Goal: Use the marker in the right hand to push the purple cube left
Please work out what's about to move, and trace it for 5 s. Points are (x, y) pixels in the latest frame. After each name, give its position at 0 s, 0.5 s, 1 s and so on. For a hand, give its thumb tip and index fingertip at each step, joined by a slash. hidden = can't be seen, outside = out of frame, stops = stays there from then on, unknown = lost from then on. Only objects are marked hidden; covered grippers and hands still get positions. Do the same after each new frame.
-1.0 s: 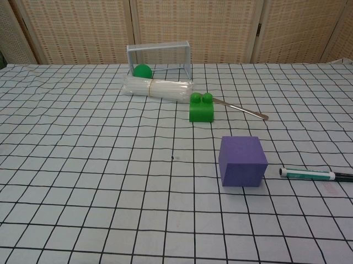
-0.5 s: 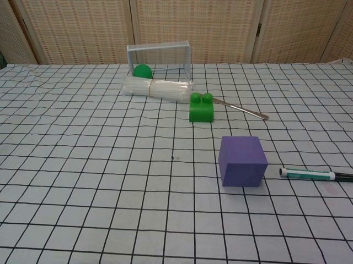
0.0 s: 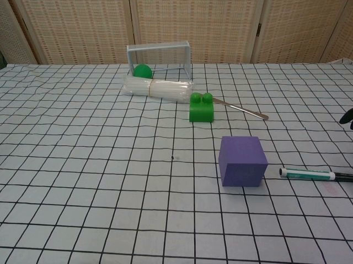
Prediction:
purple cube: (242, 161) (242, 161) (242, 161) (242, 161) (242, 161) (242, 161) (242, 161) (242, 161) (242, 161) (233, 162) (194, 166)
green and white marker: (318, 175) (318, 175) (318, 175) (319, 176) (321, 177) (323, 179) (323, 180) (323, 174) (312, 159) (282, 161) (243, 162)
right robot hand: (352, 161)/(351, 129) (328, 179)/(319, 151) (323, 179)/(307, 159) (315, 182)/(301, 166) (314, 185)/(303, 173) (315, 187)/(304, 176) (313, 187)/(306, 178) (312, 180)/(305, 171) (300, 165)/(295, 156) (271, 167)/(266, 159) (234, 168)/(229, 160)

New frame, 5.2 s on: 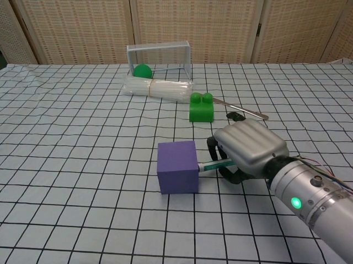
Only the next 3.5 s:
purple cube: (178, 167) (141, 173) (116, 177) (88, 177) (71, 176) stops
green and white marker: (227, 163) (191, 169) (166, 174) (138, 175) (128, 171) (146, 161) (243, 165) (279, 186)
right robot hand: (220, 169)/(215, 161) (185, 175)/(181, 167) (162, 180)/(157, 172) (135, 181)/(130, 172) (125, 177)/(121, 168) (142, 166)/(138, 157) (233, 172)/(228, 163) (273, 190)/(249, 148)

